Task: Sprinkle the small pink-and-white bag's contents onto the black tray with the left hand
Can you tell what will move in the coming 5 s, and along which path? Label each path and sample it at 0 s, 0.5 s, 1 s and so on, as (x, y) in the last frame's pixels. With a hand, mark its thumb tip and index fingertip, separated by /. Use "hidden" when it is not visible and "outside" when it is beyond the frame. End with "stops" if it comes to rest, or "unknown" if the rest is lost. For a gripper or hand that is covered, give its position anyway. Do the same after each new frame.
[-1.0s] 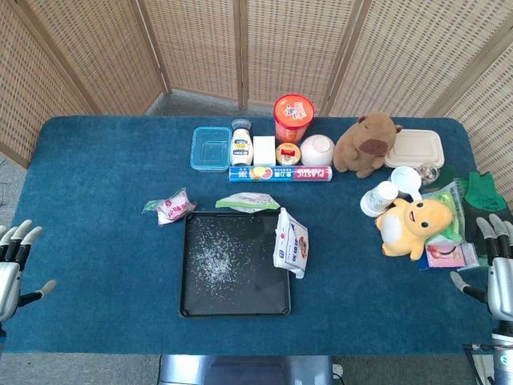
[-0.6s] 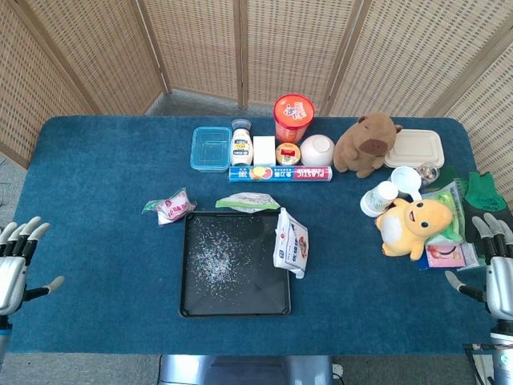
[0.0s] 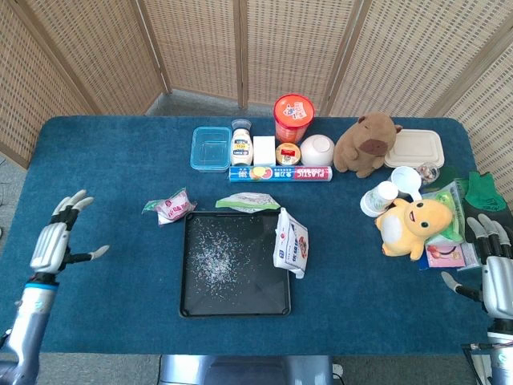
small pink-and-white bag: (171, 207) (171, 207) (171, 207) (173, 208) (169, 211) (161, 214) (152, 237) (156, 240) (181, 232) (183, 229) (179, 222)
left robot hand: (107, 247)/(92, 199) (143, 232)/(131, 188) (168, 227)/(158, 186) (181, 222)/(173, 187) (176, 220)/(171, 198) (166, 221)/(165, 200) (153, 231)/(158, 214) (157, 231)/(176, 227) (178, 228)/(200, 224) (176, 227)/(202, 222) (172, 225)/(197, 215)
right robot hand: (442, 273)/(469, 218) (438, 274)/(463, 220) (437, 274)/(462, 220) (437, 275)/(462, 220) (437, 275)/(462, 220) (436, 276)/(461, 221) (433, 277)/(456, 222) (433, 277)/(457, 221) (437, 276)/(462, 221) stops

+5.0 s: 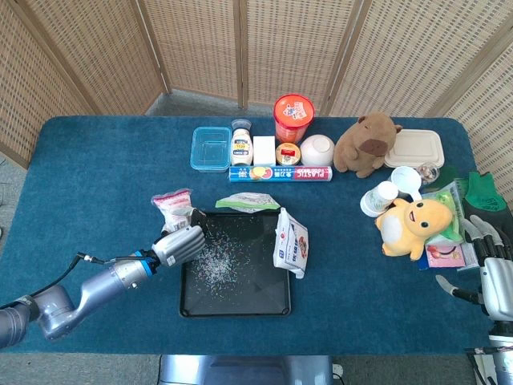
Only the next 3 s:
small pink-and-white bag: (179, 222) (176, 225) (171, 230) (153, 219) (168, 233) (171, 241) (174, 247)
left robot hand: (172, 225)/(197, 215) (171, 225)/(193, 213) (165, 225)/(174, 207) (153, 222)/(155, 203) (163, 243)/(175, 202) (159, 254)/(159, 205) (98, 274)/(89, 220)
right robot hand: (437, 276)/(463, 221) (434, 277)/(459, 221) (431, 278)/(454, 223) (430, 278)/(453, 223) (431, 278)/(454, 223) (431, 279)/(454, 224) (428, 281)/(450, 225)

